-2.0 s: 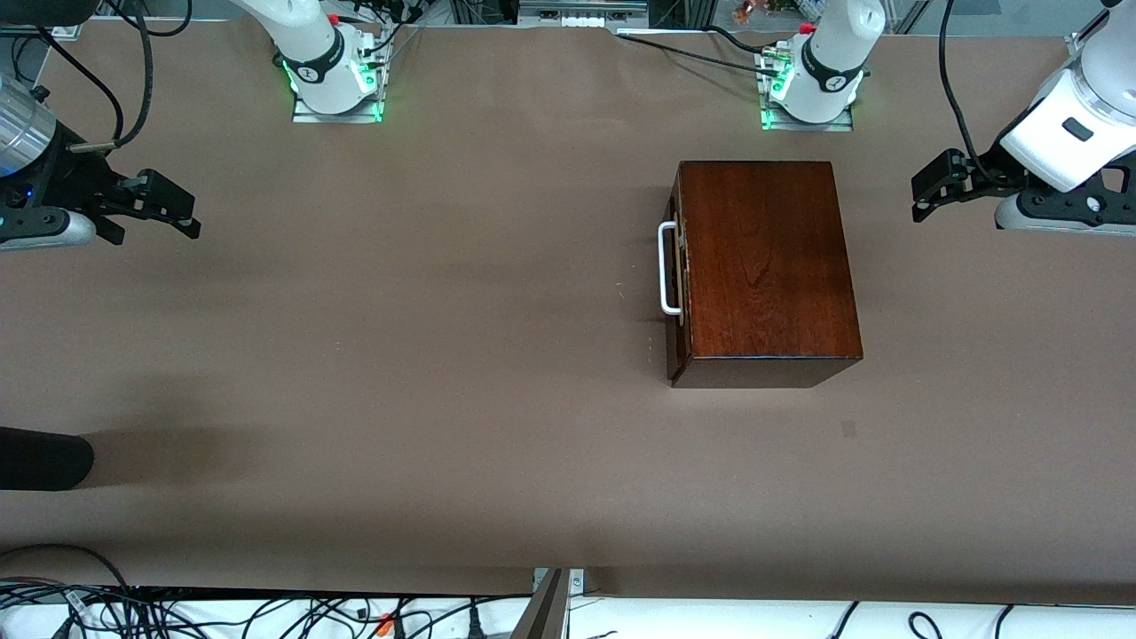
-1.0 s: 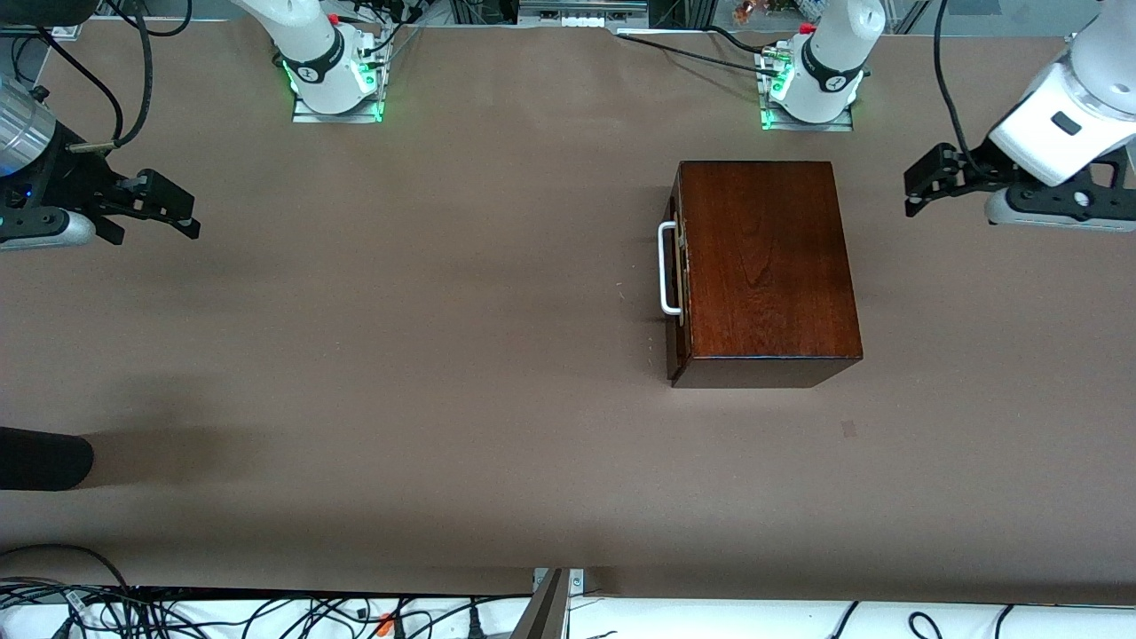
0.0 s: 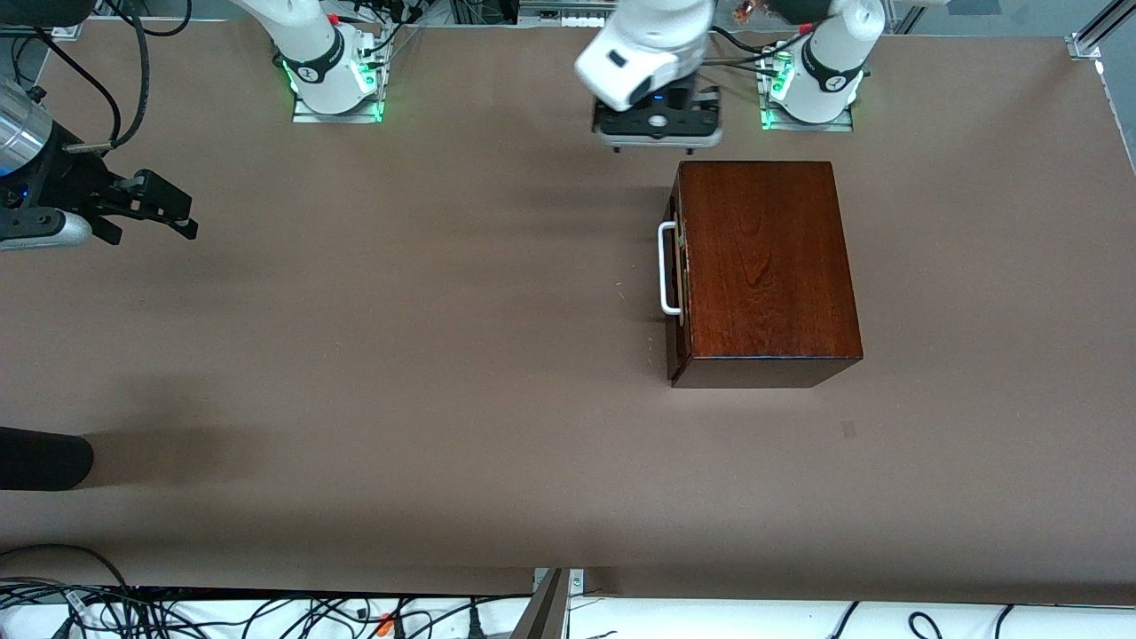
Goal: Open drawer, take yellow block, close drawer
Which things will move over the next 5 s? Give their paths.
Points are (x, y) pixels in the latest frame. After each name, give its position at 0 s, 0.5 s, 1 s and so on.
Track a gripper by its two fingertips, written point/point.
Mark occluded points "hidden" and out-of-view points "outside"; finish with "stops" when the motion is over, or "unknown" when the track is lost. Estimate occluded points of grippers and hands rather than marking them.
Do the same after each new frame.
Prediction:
wooden drawer with white handle: (745, 272) (745, 272) (745, 272) (744, 272) (735, 272) (726, 272) (714, 272) (697, 272) (679, 272) (659, 272) (651, 273)
yellow block: hidden hidden hidden hidden hidden hidden (675, 270) (659, 270) (641, 270) (620, 272) (611, 275)
robot's left gripper: (615, 145)/(681, 146) (590, 193)/(650, 192) (603, 238)/(656, 238) (618, 261)/(668, 260) (617, 271)/(665, 266) (603, 273)/(652, 268) (582, 271)/(630, 266) (570, 270)/(618, 266) (550, 271)/(598, 266) (522, 273)/(571, 268) (543, 271)/(600, 265)
robot's right gripper: (122, 238)/(192, 233) (122, 238)/(192, 233) (122, 238)/(192, 233) (122, 238)/(192, 233) (122, 238)/(192, 233) (125, 240)/(194, 236) (126, 244)/(195, 240) (139, 261)/(207, 256) (149, 271)/(215, 268) (174, 271)/(238, 263) (174, 267)/(239, 256)

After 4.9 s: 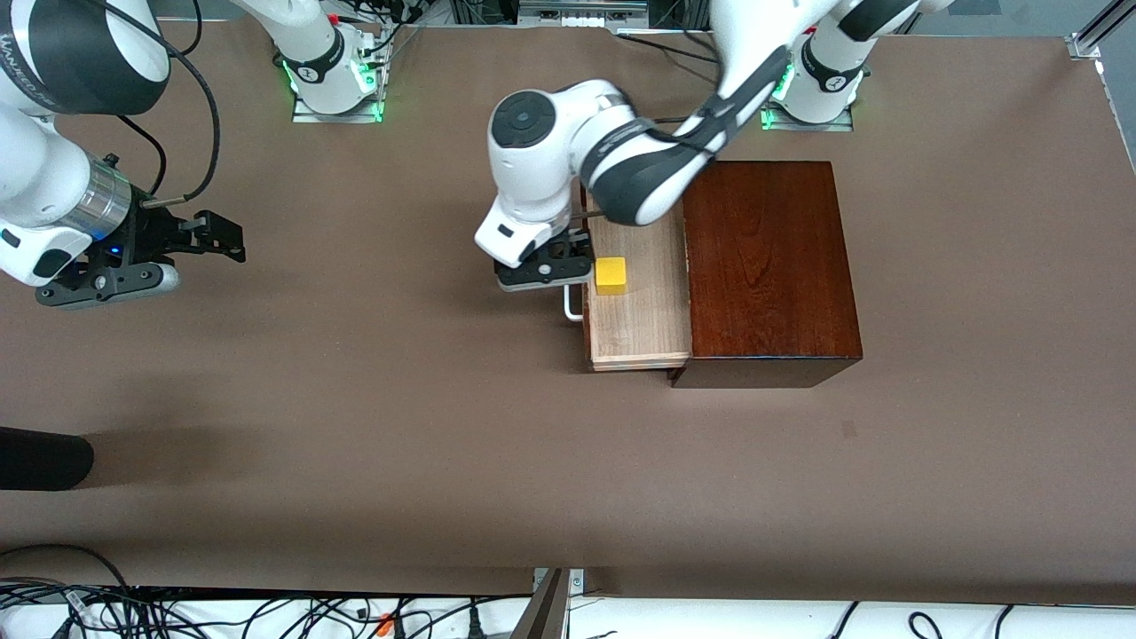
robot's left gripper: (519, 276)/(573, 269) (658, 266)/(724, 262) (816, 285)/(886, 284) (911, 276)/(981, 280) (921, 235)/(995, 243) stops
robot's right gripper: (175, 268)/(240, 256) (200, 265)/(265, 248) (334, 253)/(390, 218) (458, 251)/(499, 209) (547, 254)/(567, 208) (600, 258)/(608, 213) (611, 277)/(613, 232) (607, 290)/(607, 246) (608, 295)/(608, 251) (609, 289)/(610, 263) (601, 281)/(605, 253)

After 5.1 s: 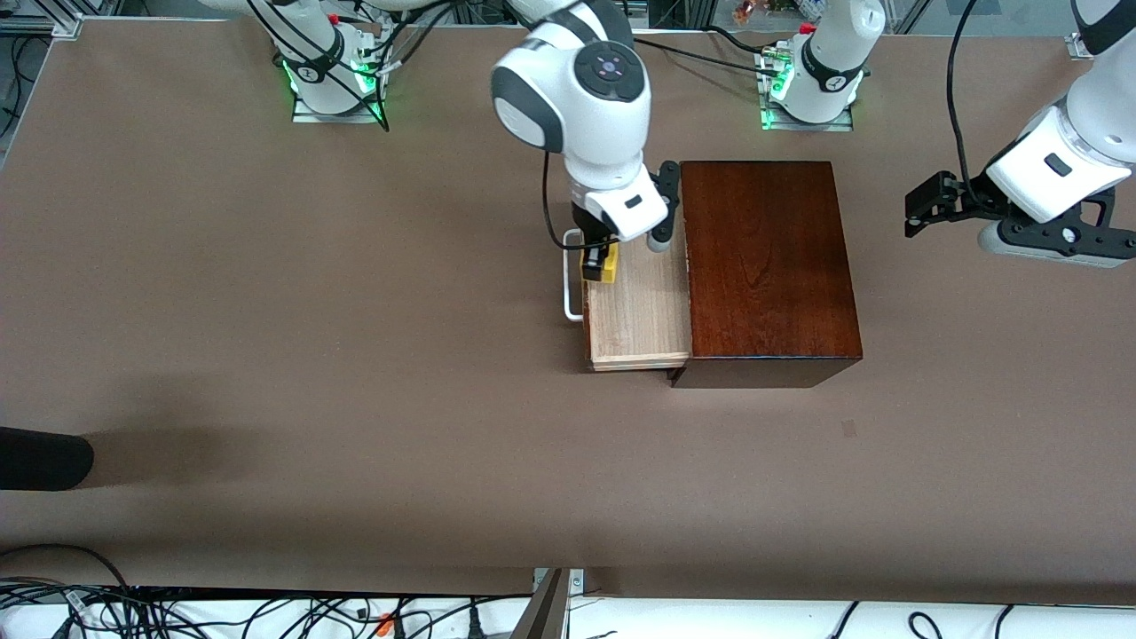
wooden drawer with white handle: (651, 273) (651, 273) (651, 273) (651, 273) (651, 273) (651, 273) (651, 273) (673, 272) (703, 272) (725, 272) (743, 272)
yellow block: (602, 263) hidden (337, 305) (301, 324) (301, 325) (309, 322) (317, 320) stops
robot's left gripper: (909, 230)/(982, 240) (842, 212)/(913, 231) (673, 159)/(728, 198) (560, 155)/(583, 205) (554, 199)/(553, 247) (561, 235)/(557, 280) (575, 246)/(572, 292) (598, 240)/(597, 287) (627, 243)/(630, 291) (660, 243)/(665, 292) (673, 242)/(681, 291)
robot's right gripper: (594, 277)/(600, 249) (474, 290)/(493, 258) (318, 319)/(349, 293) (274, 335)/(304, 316) (261, 320)/(290, 307) (293, 313)/(320, 307) (301, 321)/(329, 318) (254, 318)/(305, 313) (176, 260)/(238, 251) (114, 232)/(186, 222) (111, 234)/(183, 225)

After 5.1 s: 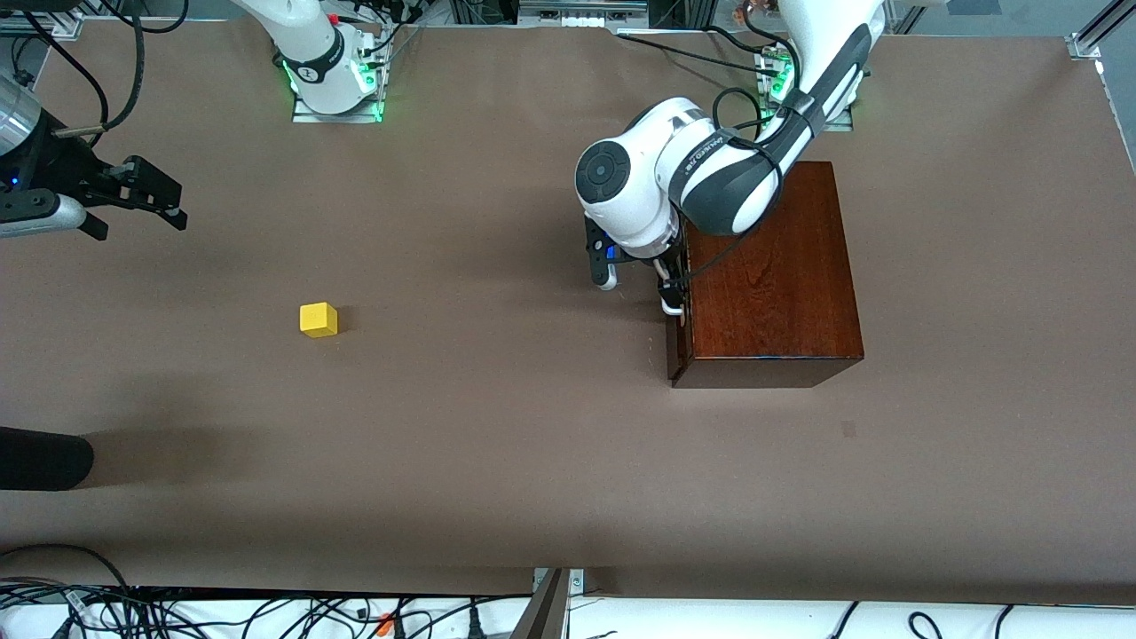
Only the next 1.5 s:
robot's left gripper: (673, 243)/(681, 291) (634, 230)/(672, 269) (702, 229)/(771, 243) (871, 214)/(949, 218)
robot's right gripper: (109, 234)/(181, 225) (99, 231)/(171, 223) (109, 225)/(180, 217) (134, 227)/(206, 215)

